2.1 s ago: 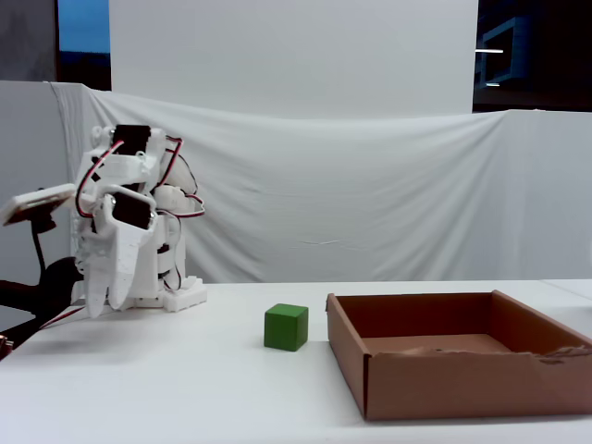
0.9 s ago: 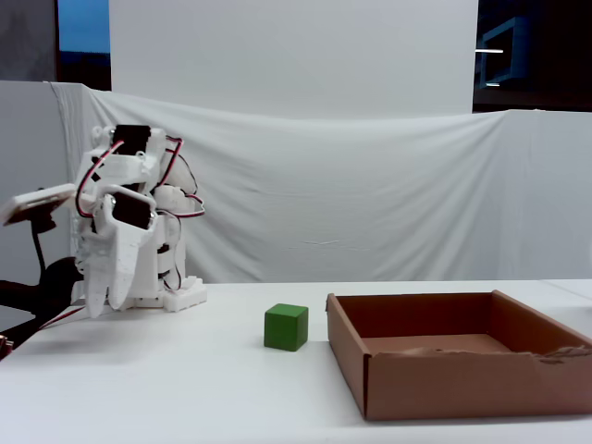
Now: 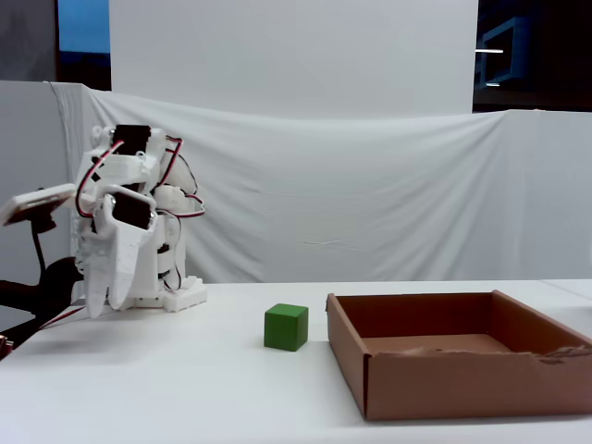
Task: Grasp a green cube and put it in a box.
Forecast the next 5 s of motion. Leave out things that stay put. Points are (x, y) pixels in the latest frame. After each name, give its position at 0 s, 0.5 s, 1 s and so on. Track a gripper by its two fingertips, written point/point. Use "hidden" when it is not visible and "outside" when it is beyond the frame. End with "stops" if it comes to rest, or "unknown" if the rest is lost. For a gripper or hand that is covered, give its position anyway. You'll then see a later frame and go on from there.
white robot gripper: (94, 316)/(115, 308) (94, 316)/(115, 308) (93, 318)/(114, 310) (108, 290)/(139, 275) (190, 301)/(241, 290) (240, 286)/(283, 275) (265, 290)/(301, 278) (265, 301)/(299, 288) (265, 312)/(297, 297) (263, 318)/(292, 302) (269, 322)/(292, 305)

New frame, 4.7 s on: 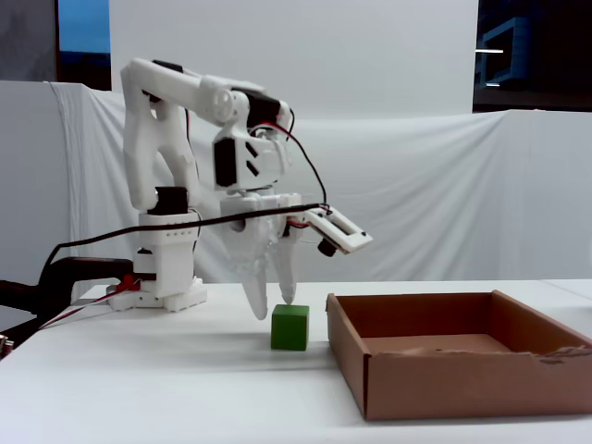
green cube: (290, 327) (290, 327) (290, 327) (290, 327) (290, 327) (289, 327) (287, 322) (296, 305) (322, 285) (348, 264) (368, 273)
white robot gripper: (261, 319)/(289, 303) (274, 324)/(294, 306) (283, 333)/(302, 315) (288, 332)/(304, 314) (287, 334)/(303, 317) (286, 335)/(301, 319) (284, 330)/(299, 314) (292, 312)/(307, 298) (318, 291)/(332, 278) (345, 269)/(356, 258) (366, 279)/(377, 266)

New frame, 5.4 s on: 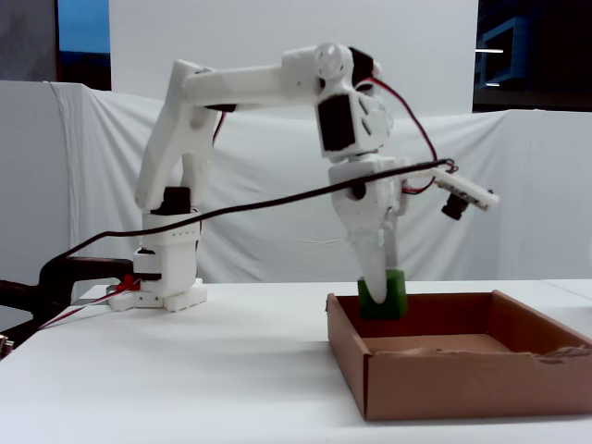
green cube: (382, 295) (384, 307) (386, 320) (388, 332) stops
white robot gripper: (380, 302)/(392, 288) (379, 303)/(392, 289) (377, 304)/(392, 290) (376, 304)/(391, 291) (221, 247)/(266, 236) (113, 300)/(153, 293) (96, 319)/(131, 314) stops

